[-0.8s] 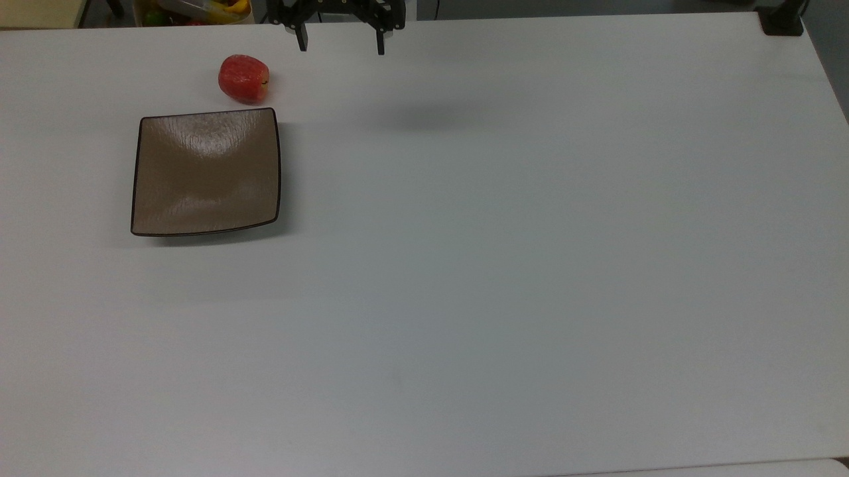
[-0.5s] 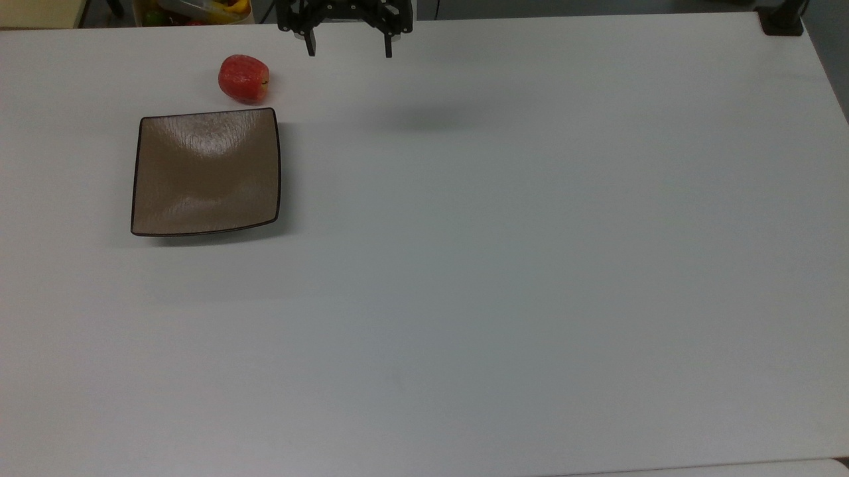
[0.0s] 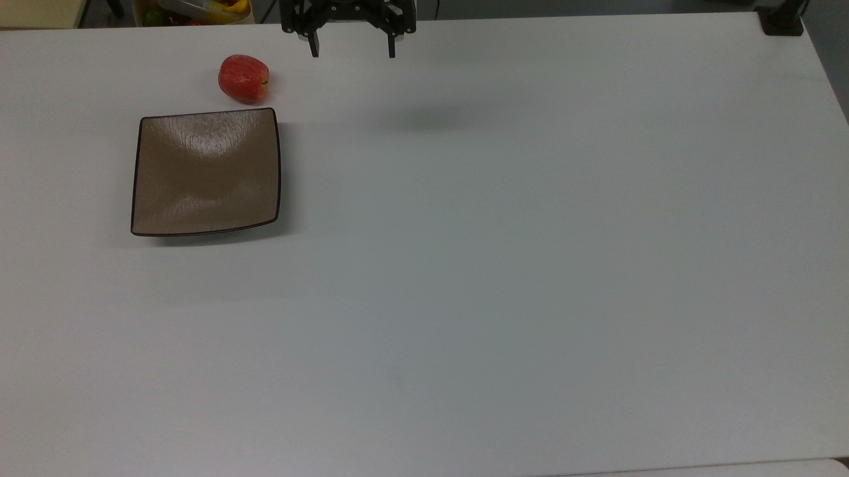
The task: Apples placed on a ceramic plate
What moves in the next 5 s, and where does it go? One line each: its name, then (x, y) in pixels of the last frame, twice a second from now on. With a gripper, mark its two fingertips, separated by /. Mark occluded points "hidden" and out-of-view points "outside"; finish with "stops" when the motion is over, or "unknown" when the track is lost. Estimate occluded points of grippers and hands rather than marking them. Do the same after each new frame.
red apple: (244, 80) (244, 80) (244, 80) (244, 80) (244, 80) (244, 80) (246, 76) (248, 69) (240, 69) (224, 120) (215, 164)
gripper: (319, 50)/(388, 51) (295, 37)/(359, 24) (230, 29)/(278, 2) (221, 68)/(257, 35) (227, 84)/(258, 48) (230, 85)/(261, 49) (235, 83)/(257, 56) (233, 80)/(255, 55) (238, 70)/(266, 46) (193, 109)/(230, 87) (182, 123)/(232, 94)

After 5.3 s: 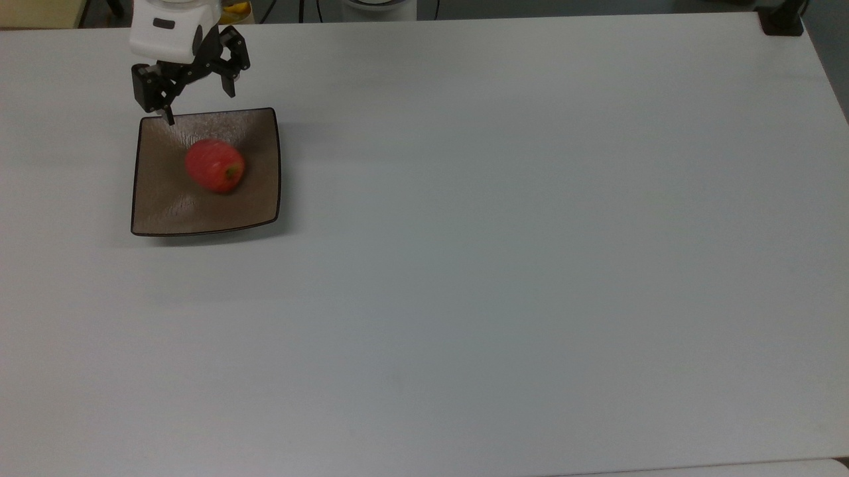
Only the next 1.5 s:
gripper: (171, 118)/(227, 93) (195, 74)/(262, 62) (278, 51)/(349, 51) (323, 61)/(391, 60)

